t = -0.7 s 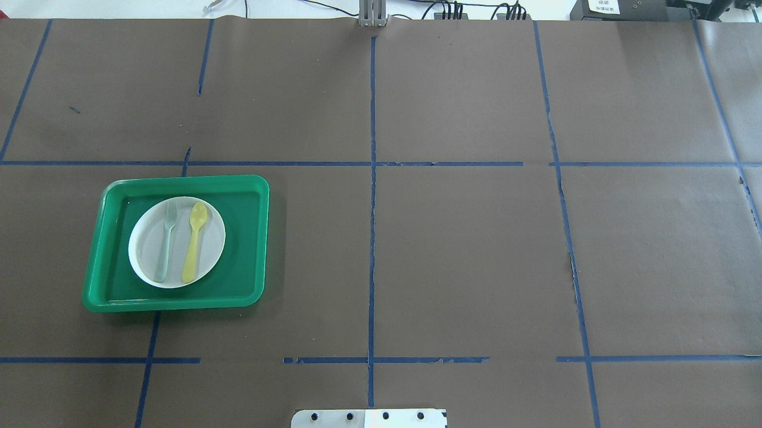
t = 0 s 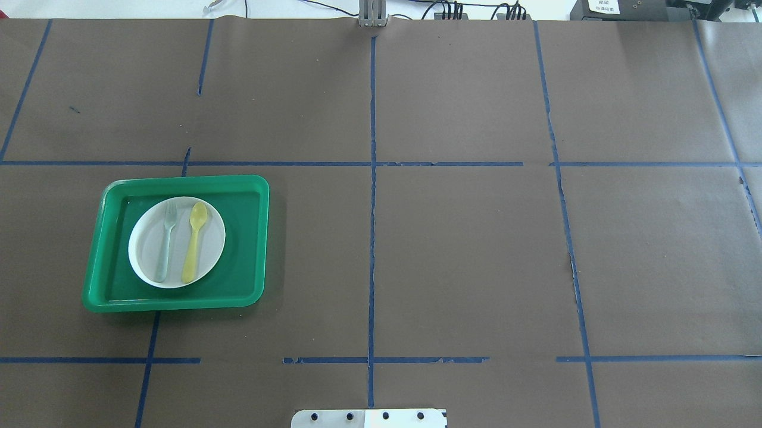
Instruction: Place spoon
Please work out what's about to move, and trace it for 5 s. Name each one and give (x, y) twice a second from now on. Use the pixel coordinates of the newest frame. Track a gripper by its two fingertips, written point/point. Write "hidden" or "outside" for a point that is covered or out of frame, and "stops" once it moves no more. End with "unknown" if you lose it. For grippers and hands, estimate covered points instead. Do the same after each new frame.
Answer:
yellow plastic spoon: (194, 240) (194, 240) (194, 240) (194, 240) (194, 240) (194, 240) (194, 240) (194, 239) (192, 231) (202, 221) (229, 227)
robot's left gripper: outside outside (65, 190)/(111, 194) (154, 218)/(192, 218) (177, 233)/(206, 234) (180, 238)/(206, 238) (180, 241)/(206, 242) (188, 241)/(205, 241) (192, 238)/(199, 238) (193, 221)/(201, 221) (228, 226)/(235, 226)

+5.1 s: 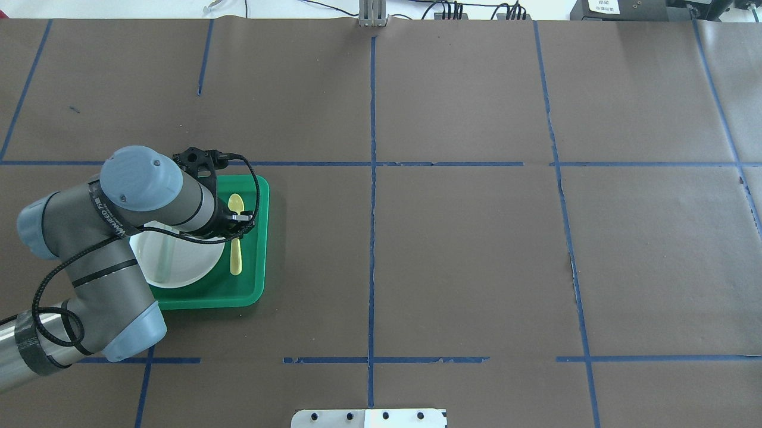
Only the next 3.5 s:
robot's left gripper: (232, 233)/(239, 232) (224, 239)/(250, 236) (157, 206)/(203, 205) outside/(43, 165) outside outside outside outside

